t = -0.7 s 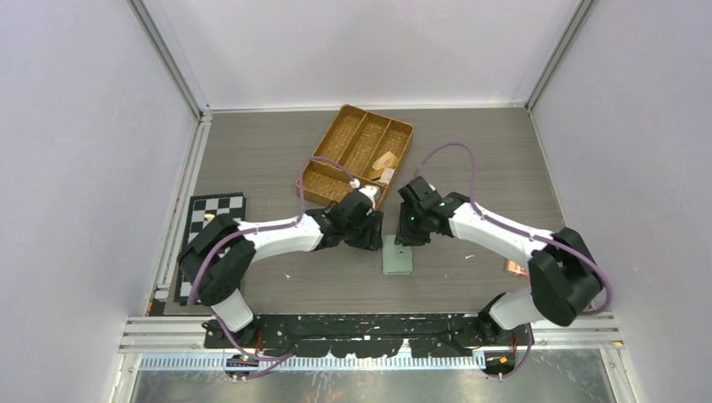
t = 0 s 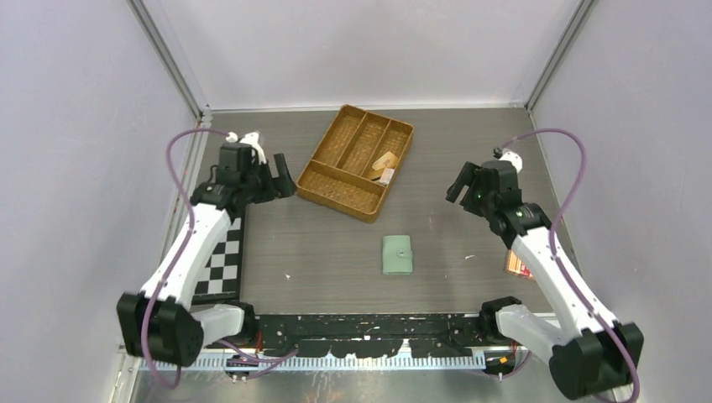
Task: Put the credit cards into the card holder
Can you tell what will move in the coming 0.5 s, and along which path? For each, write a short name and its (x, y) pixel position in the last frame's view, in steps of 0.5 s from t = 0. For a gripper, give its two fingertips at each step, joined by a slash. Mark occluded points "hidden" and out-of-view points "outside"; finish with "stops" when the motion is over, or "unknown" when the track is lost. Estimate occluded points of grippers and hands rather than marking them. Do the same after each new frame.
robot's left gripper: (268, 193)/(297, 187) (231, 193)/(266, 190)
robot's right gripper: (450, 191)/(476, 202) (476, 182)/(505, 191)

